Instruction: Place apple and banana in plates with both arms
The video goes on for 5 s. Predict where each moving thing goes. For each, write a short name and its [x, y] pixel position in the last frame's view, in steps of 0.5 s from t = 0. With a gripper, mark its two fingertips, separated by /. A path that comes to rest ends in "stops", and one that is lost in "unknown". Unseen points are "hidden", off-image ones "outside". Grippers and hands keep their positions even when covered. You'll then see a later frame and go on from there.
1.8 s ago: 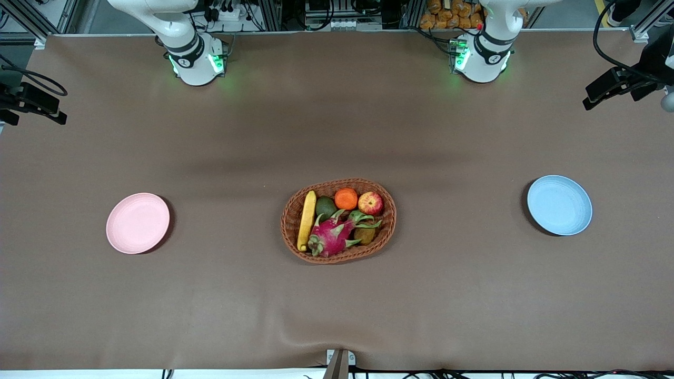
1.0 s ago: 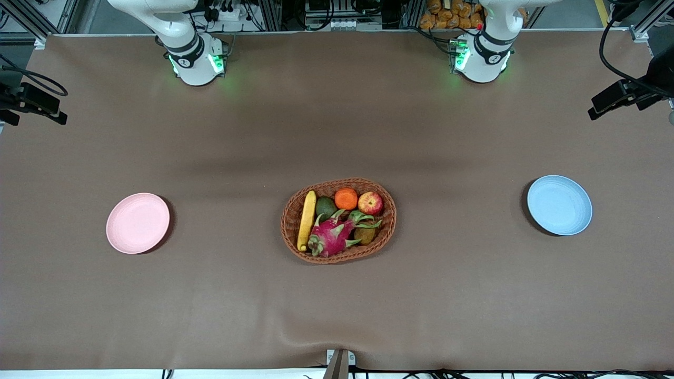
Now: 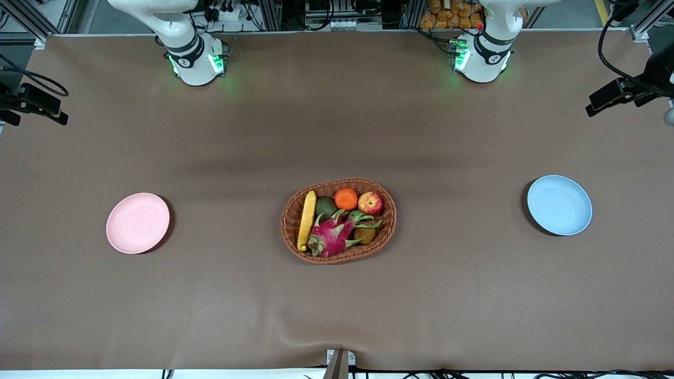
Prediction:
robot's right gripper: [21, 122]/[65, 121] [21, 122]/[66, 121] [21, 122]/[66, 121] [24, 122]/[68, 121] [58, 135]/[98, 132] [126, 181]/[160, 174] [207, 227]/[240, 221] [247, 253]/[278, 251] [272, 257]/[302, 256] [278, 254]/[307, 253] [284, 254]/[305, 254]

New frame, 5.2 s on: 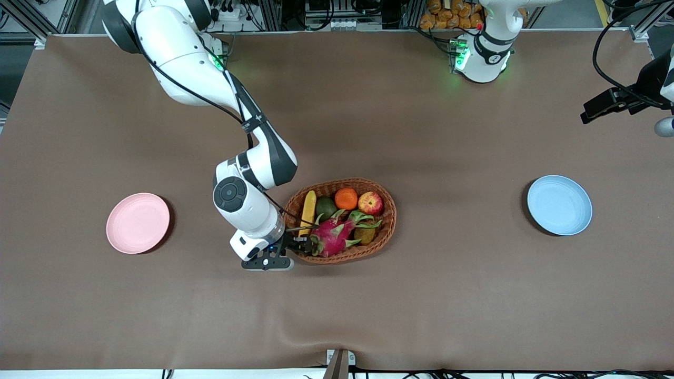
yellow banana: [306, 220] [307, 220] [307, 220] [307, 219] [307, 219] [307, 219] [309, 218] [300, 214] [246, 185] [177, 189] [112, 198]
robot's left gripper: [585, 120]/[628, 111] [583, 120]/[626, 111] [583, 120]/[626, 111] [581, 120]/[625, 111] [567, 121]/[610, 114] [510, 142]/[551, 141] [466, 157]/[505, 160] [433, 174]/[470, 176] [403, 181]/[439, 182] [380, 187]/[414, 188] [360, 190]/[394, 193]
robot's right gripper: [285, 254]/[305, 253] [291, 250]/[312, 249] [289, 250]/[309, 250] [290, 250]/[307, 250] [291, 249]/[308, 249] [295, 248]/[308, 248] [300, 244]/[305, 244] [289, 243]/[294, 243] [228, 218]/[234, 218] [160, 222]/[166, 221] [92, 232]/[99, 231]

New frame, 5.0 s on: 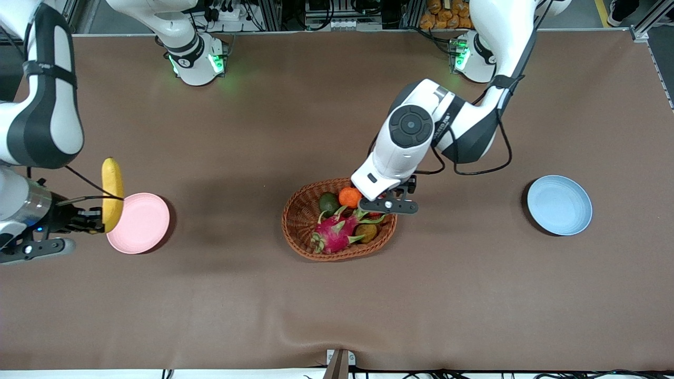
yellow banana: [112, 196] [117, 215] [128, 229] [132, 227] stops
red-yellow apple: [374, 204] [374, 204] [374, 204] [374, 204] [374, 204] [374, 204] hidden hidden hidden hidden [392, 202]
robot's left gripper: [361, 190]/[395, 193] [349, 193]/[381, 198] [330, 189]/[360, 198] [349, 197]/[377, 210] [365, 195]/[390, 210] [369, 195]/[392, 212] [366, 194]/[390, 210] [364, 194]/[388, 209] [365, 196]/[386, 209] [366, 198]/[384, 208] [373, 197]/[394, 207]
robot's right gripper: [94, 231]/[101, 229] [102, 250]/[109, 249] [110, 261]/[116, 260] [116, 253]/[123, 252] [97, 255]/[125, 252] [37, 218]/[74, 214] [5, 164]/[44, 161] [20, 134]/[58, 135] [25, 134]/[69, 134] stops

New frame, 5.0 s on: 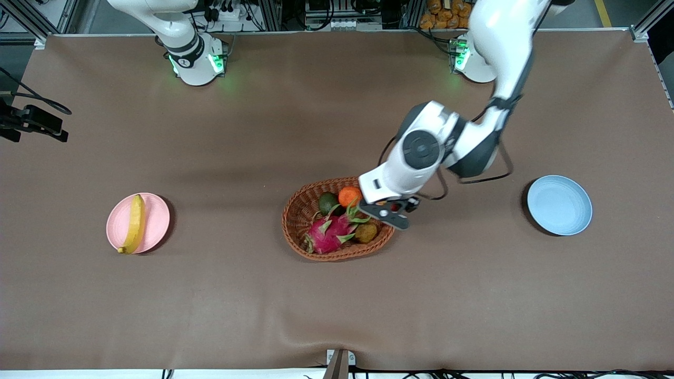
red-yellow apple: [392, 202] [467, 200] [529, 202] [585, 205] [580, 204] [569, 203] [566, 202] stops
robot's left gripper: [375, 197]/[397, 207] [453, 190]/[481, 197] [534, 193]/[561, 192] [578, 203]/[603, 197] [583, 213]/[606, 208] [561, 204]/[581, 199] [555, 200]/[574, 194] [579, 207]/[608, 203] [588, 187]/[625, 183] [608, 168]/[650, 161] [620, 151]/[667, 145]
robot's right gripper: [21, 138]/[65, 138] [20, 138]/[64, 138] [21, 135]/[61, 135] [14, 139]/[55, 139] [11, 139]/[52, 140] [8, 138]/[50, 139] outside/[37, 133] outside/[27, 121] outside/[26, 122] outside/[24, 131] outside/[29, 143]

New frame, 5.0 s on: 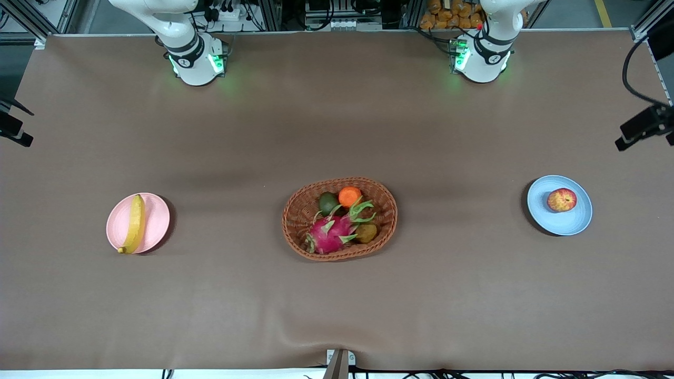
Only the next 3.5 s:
robot's left gripper: [620, 148]/[668, 143] [606, 120]/[656, 115] [593, 116]/[641, 111] [577, 105]/[623, 101] [574, 104]/[619, 100] [576, 103]/[622, 99] [576, 104]/[622, 100] [583, 108]/[629, 104]

